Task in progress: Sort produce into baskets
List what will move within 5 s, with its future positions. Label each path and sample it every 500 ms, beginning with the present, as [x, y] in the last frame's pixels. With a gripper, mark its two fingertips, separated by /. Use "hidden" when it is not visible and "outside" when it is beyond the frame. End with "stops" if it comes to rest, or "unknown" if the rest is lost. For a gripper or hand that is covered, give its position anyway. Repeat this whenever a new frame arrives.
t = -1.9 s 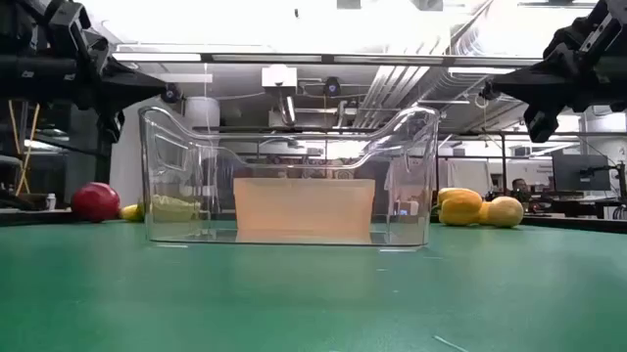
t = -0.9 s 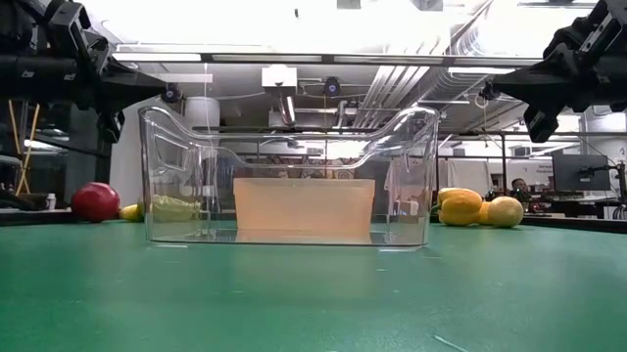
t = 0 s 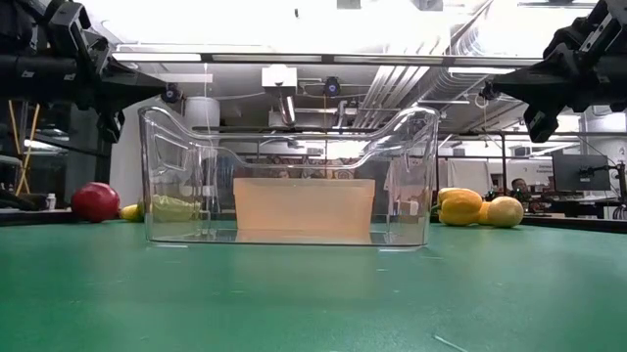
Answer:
pale yellow round fruit: [505, 212] [505, 212] [505, 212] [505, 212] [505, 212] [505, 212] [505, 212] [505, 212] [505, 212] [506, 187] [436, 106]
robot's right gripper: [492, 87]/[492, 87] [492, 87]/[492, 87] [492, 87]/[492, 87] [492, 87]/[492, 87] [488, 68]/[488, 68] [488, 42]/[489, 49] [478, 135]/[511, 140] [492, 197]/[529, 194] [487, 222]/[522, 218] [495, 209]/[519, 206] [410, 107]/[425, 122]

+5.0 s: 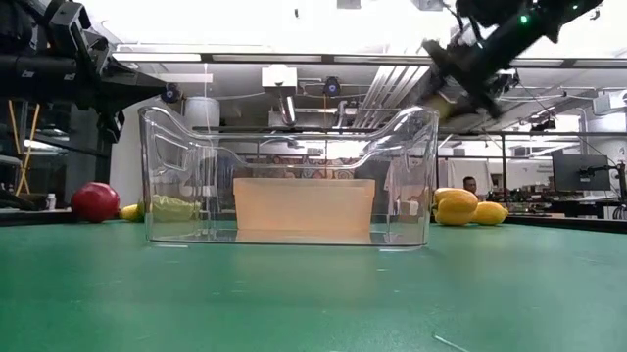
pale yellow round fruit: [436, 106] [353, 93] [350, 103] [333, 119] [266, 209] [280, 211] stops
robot's right gripper: [410, 107]/[425, 122] [331, 84]/[343, 111] [330, 95]/[345, 120] [324, 84]/[342, 117] [329, 45]/[340, 89] [527, 95]/[558, 158] outside outside outside outside outside

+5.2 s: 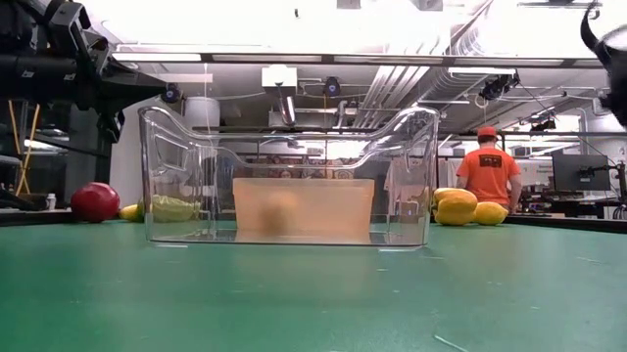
orange-red carrot: hidden [464, 17] [352, 88] [352, 218] stops
green gourd: [171, 208] [171, 208] [171, 208] [171, 208] [171, 208] [171, 208] [171, 208] [171, 208] [178, 185] [191, 146] [225, 51]
robot's left gripper: [166, 89]/[166, 89] [166, 89]/[166, 89] [166, 89]/[166, 89] [166, 89]/[166, 89] [168, 83]/[168, 83] [192, 68]/[193, 61] [195, 132]/[215, 129] [163, 190]/[184, 199] [159, 210]/[177, 220] [192, 157]/[203, 158] [228, 65]/[234, 48]
robot's right gripper: outside outside [335, 54]/[348, 74] [304, 28]/[327, 72] outside/[327, 37] outside/[356, 17] [366, 27]/[385, 51] [379, 48]/[398, 68] [381, 51]/[400, 71] [392, 35]/[410, 55] [398, 15]/[413, 43]

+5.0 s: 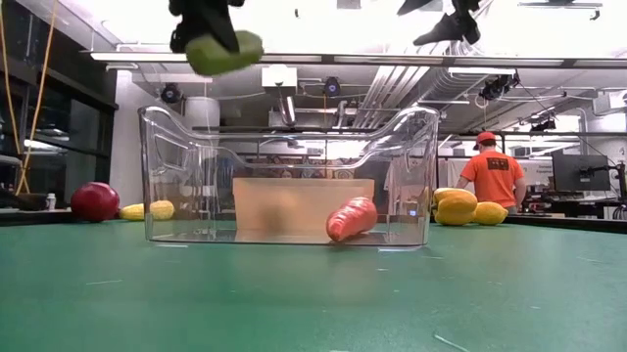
green gourd: [224, 53] [239, 59] [280, 210] stops
yellow corn cob: [147, 211] [147, 211] [147, 211] [147, 211] [147, 211] [147, 211] [155, 188] [179, 119] [203, 50] [215, 22] [280, 166]
red tomato: [95, 202] [95, 202] [95, 202] [95, 202] [95, 202] [95, 202] [98, 203] [106, 203] [113, 204] [130, 203] [143, 203]
robot's left gripper: [228, 69]/[235, 54] [250, 68]/[249, 44] [222, 81]/[230, 57] [153, 111]/[173, 109] [148, 176]/[172, 183] [154, 199]/[174, 209] [144, 200]/[162, 210] [157, 198]/[166, 201] [223, 89]/[232, 84] outside [288, 82]/[299, 60]
robot's right gripper: [398, 16]/[413, 43] [395, 3]/[409, 37] [392, 1]/[406, 38] [392, 18]/[409, 48] [389, 44]/[408, 66] [377, 70]/[397, 90] [376, 76]/[395, 94] [376, 75]/[395, 94] [392, 10]/[406, 41] outside/[405, 13] outside/[408, 15]

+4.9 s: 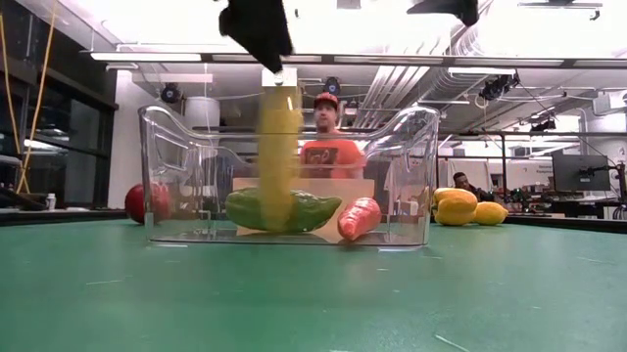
yellow corn cob: [278, 158] [289, 213] stops
yellow bell pepper: [455, 206] [455, 206] [455, 206] [455, 206] [455, 206] [455, 206] [455, 206] [454, 206] [452, 206] [448, 200] [420, 138]
red tomato: [149, 203] [107, 203] [107, 202] [121, 202] [126, 202] [113, 202] [129, 203] [131, 203] [129, 203] [127, 203] [121, 203]
robot's left gripper: [282, 75]/[292, 58] [273, 26]/outside outside [265, 12]/outside [246, 33]/[260, 14] [242, 34]/[252, 13] [254, 25]/[261, 0] [271, 0]/outside [270, 4]/outside [265, 21]/[274, 1] [278, 42]/[286, 20]
robot's right gripper: outside/[406, 13] [426, 44]/[451, 68] [435, 139]/[464, 147] [433, 174]/[463, 177] [425, 164]/[453, 171] [417, 146]/[442, 152] [426, 156]/[444, 156] [448, 181]/[448, 181] [458, 206]/[453, 201] [449, 207]/[447, 203] [404, 116]/[408, 129]

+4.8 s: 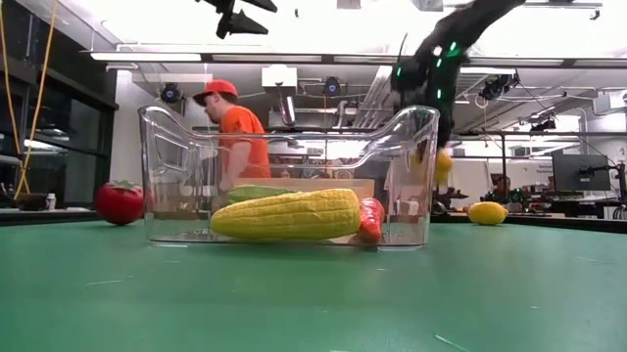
orange-red carrot: [368, 220] [368, 220] [368, 220] [368, 220] [368, 220] [368, 220] [371, 220] [387, 220] stops
green gourd: [280, 208] [280, 208] [280, 208] [280, 208] [280, 208] [280, 208] [276, 208] [257, 209] stops
yellow bell pepper: [430, 166] [405, 96] [366, 64] [341, 78] [333, 85] [328, 101] [323, 147] [307, 184] stops
red tomato: [120, 203] [122, 203] [120, 203] [113, 204] [109, 204] [108, 204] [108, 204] [108, 204] [108, 204] [131, 184] [160, 160]
robot's left gripper: [269, 33]/[278, 13] [294, 63]/[303, 37] [254, 17]/outside outside outside outside outside [163, 94]/[181, 86] [102, 169]/[125, 175] [95, 193]/[124, 203] [118, 196]/[141, 202]
robot's right gripper: [424, 165]/[428, 167] [393, 79]/[390, 100] [358, 16]/[358, 60] [321, 69]/[346, 109] [316, 66]/[342, 108] [309, 58]/[337, 103] [305, 56]/[337, 110] [329, 4]/[352, 50] [368, 44]/[384, 72] [377, 47]/[389, 77] [377, 44]/[389, 76]

